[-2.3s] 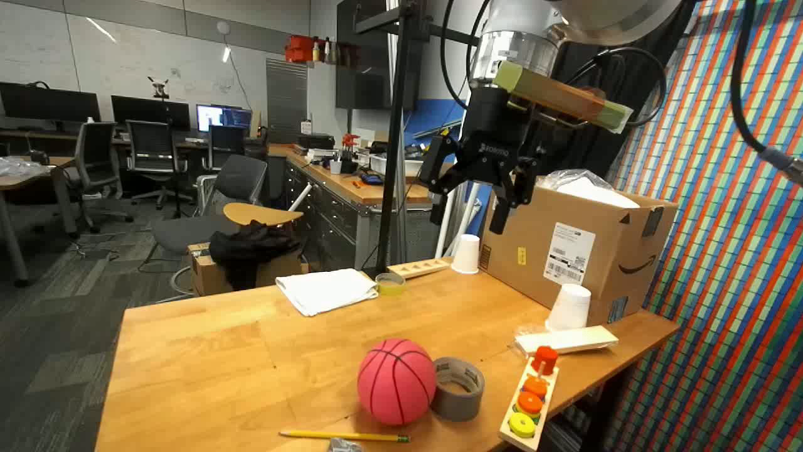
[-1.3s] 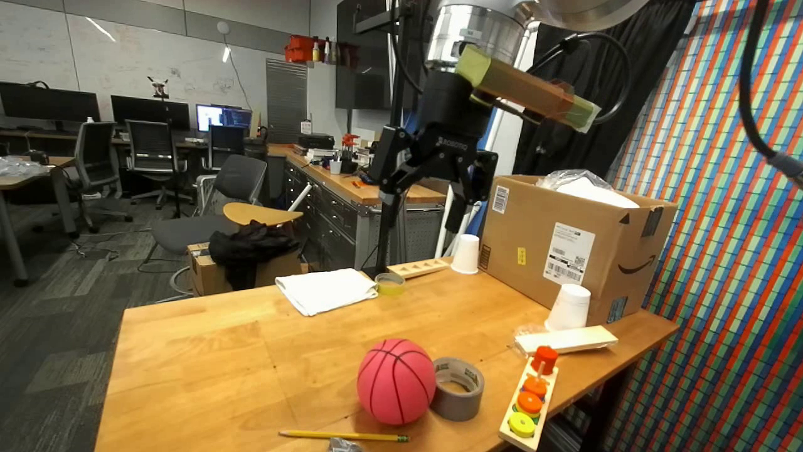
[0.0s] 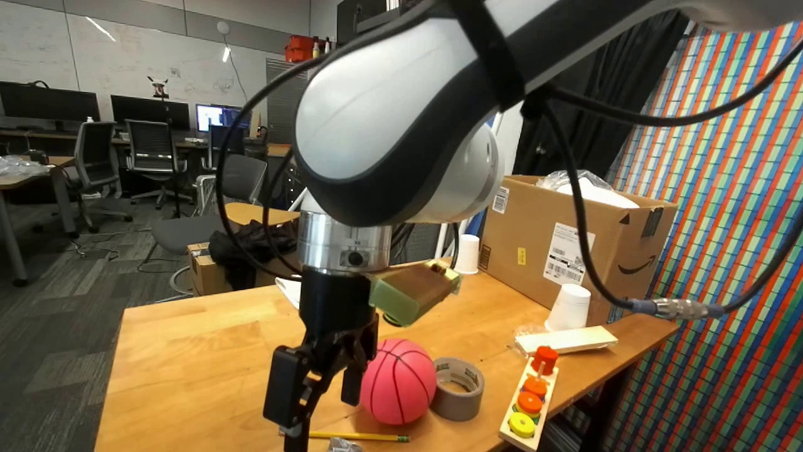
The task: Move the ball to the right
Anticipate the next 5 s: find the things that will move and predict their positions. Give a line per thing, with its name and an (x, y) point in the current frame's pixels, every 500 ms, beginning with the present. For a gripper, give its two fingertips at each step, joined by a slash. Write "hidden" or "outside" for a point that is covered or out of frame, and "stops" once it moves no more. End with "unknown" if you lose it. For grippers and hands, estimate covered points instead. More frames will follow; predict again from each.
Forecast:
pink mini basketball: (397, 382) (397, 382) (397, 352) (397, 315) (389, 291) (368, 290) (360, 291) (371, 287) (389, 283) (414, 281) (440, 271)
gripper: (349, 401)/(299, 449) (372, 428)/outside (403, 307)/(382, 334) (406, 218)/(381, 235) (317, 241)/(276, 257) (294, 253)/(251, 266) (285, 267)/(243, 275) (308, 280)/(269, 288) (349, 288)/(313, 294) (413, 269)/(381, 274) (462, 192)/(432, 206)

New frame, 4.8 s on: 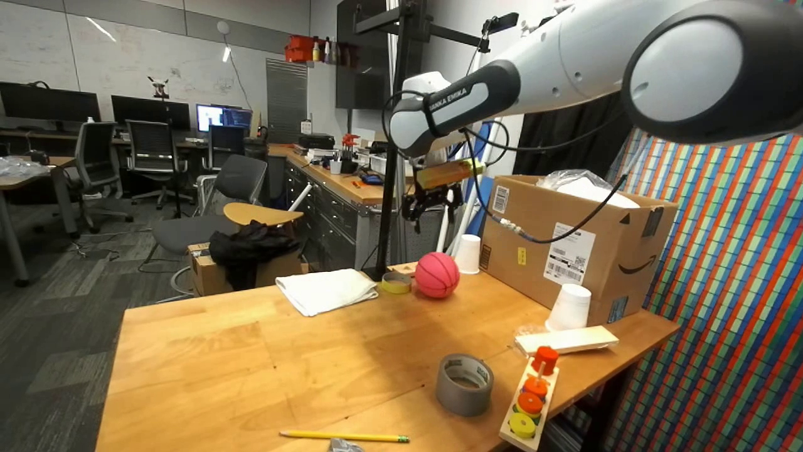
pink mini basketball: (437, 275) (445, 265) (454, 262) (446, 263) (439, 264) stops
gripper: (451, 223)/(420, 232) (430, 178)/(397, 192) (375, 218)/(336, 230) (379, 243)/(342, 255) (397, 267)/(363, 276) (415, 276)/(385, 284) (411, 256)/(384, 267) (400, 250)/(377, 265) (414, 240)/(396, 259) (410, 247)/(393, 268) (420, 256)/(404, 277)

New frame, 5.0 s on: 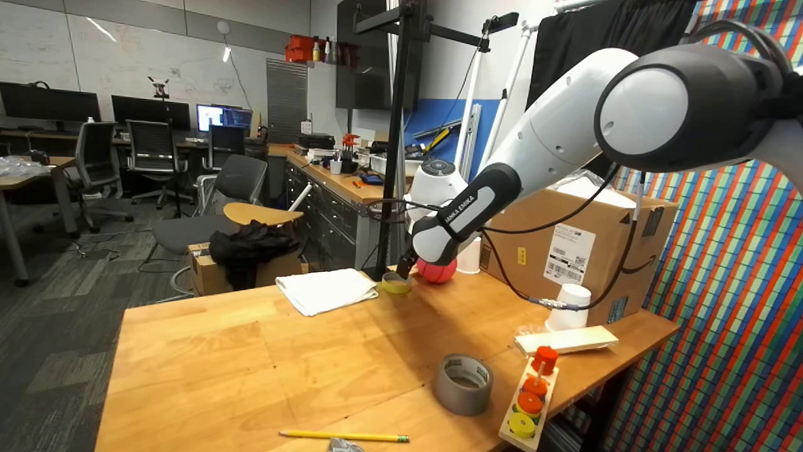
pink mini basketball: (437, 262) (461, 261) (462, 267) (452, 279) (445, 284) (450, 277) (459, 269) (457, 265) (448, 267) (464, 266) (484, 264)
gripper: (420, 256)/(404, 277) (481, 233)/(466, 254) (523, 190)/(508, 216) (462, 170)/(444, 199) (392, 218)/(370, 245) (381, 251)/(359, 275) (405, 263)/(385, 284) (419, 268)/(399, 286) (428, 269)/(407, 282) (464, 242)/(443, 257) (526, 184)/(505, 206)

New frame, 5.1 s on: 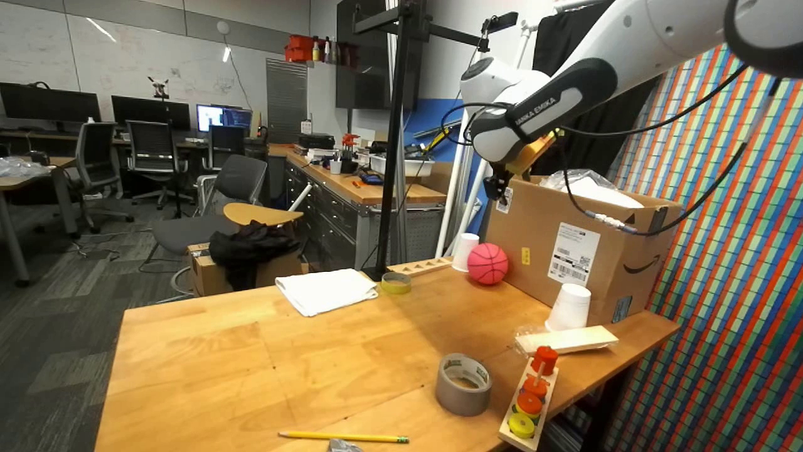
pink mini basketball: (487, 264) (495, 277) (503, 291) (508, 299) (504, 290) (499, 281) (499, 275) (506, 283) (514, 295) (509, 286) (506, 278)
gripper: (527, 180)/(506, 202) (471, 172)/(450, 198) (439, 196)/(417, 221) (442, 257)/(417, 277) (464, 290)/(433, 305) (454, 294)/(421, 305) (448, 289)/(420, 301) (461, 282)/(438, 296) (474, 286)/(452, 299) (472, 296)/(450, 308) (480, 300)/(458, 314)

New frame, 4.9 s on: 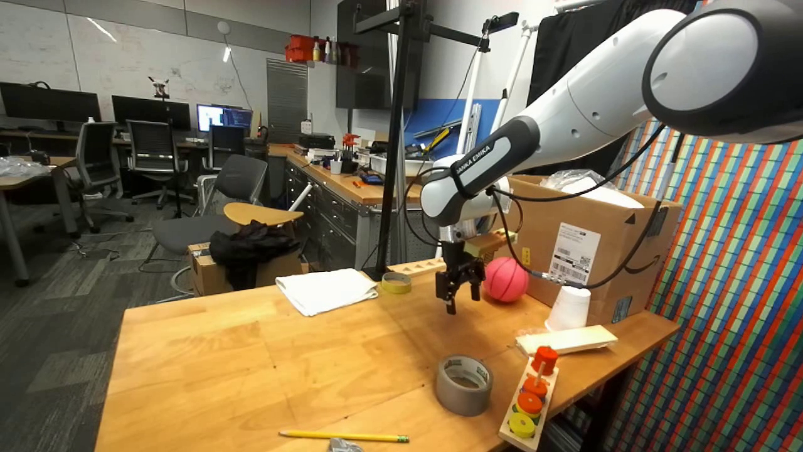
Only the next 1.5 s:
gripper: (476, 300)/(454, 313) (507, 287)/(488, 303) (518, 270)/(498, 288) (507, 264)/(484, 280)

